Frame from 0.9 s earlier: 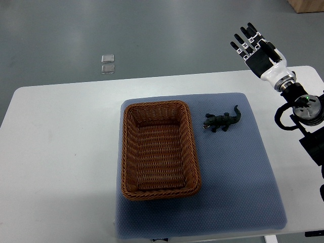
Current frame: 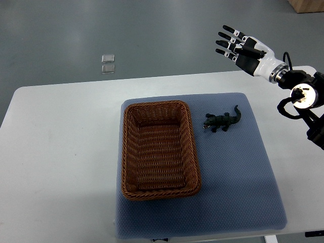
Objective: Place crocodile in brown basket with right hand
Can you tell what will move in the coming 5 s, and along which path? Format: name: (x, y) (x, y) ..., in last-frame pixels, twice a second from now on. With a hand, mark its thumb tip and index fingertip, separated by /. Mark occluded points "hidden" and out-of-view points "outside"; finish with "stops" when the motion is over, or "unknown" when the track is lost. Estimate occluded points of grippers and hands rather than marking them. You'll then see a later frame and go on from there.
dark green toy crocodile: (222, 120) (222, 120) (222, 120) (222, 120) (222, 120) (221, 120) (223, 113) (226, 85) (189, 85) (145, 118) (154, 124)
right robot hand: (237, 50)/(224, 27) (225, 80)/(208, 56) (221, 105)/(199, 83) (224, 121)/(202, 102) (229, 130)/(206, 111) (228, 130)/(211, 115) (227, 121)/(214, 108) (232, 93)/(217, 80) (196, 91)/(178, 78) (153, 125)/(134, 112) (160, 130)/(143, 118)

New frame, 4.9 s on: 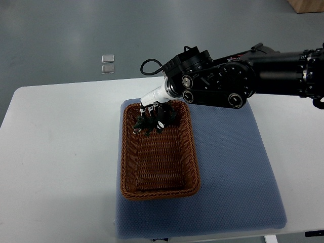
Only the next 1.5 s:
dark green toy crocodile: (153, 121) (156, 134) (159, 144) (160, 144)
right robot hand: (159, 129)/(142, 116) (164, 138)/(146, 123) (161, 139)/(140, 121) (130, 114)/(107, 87)

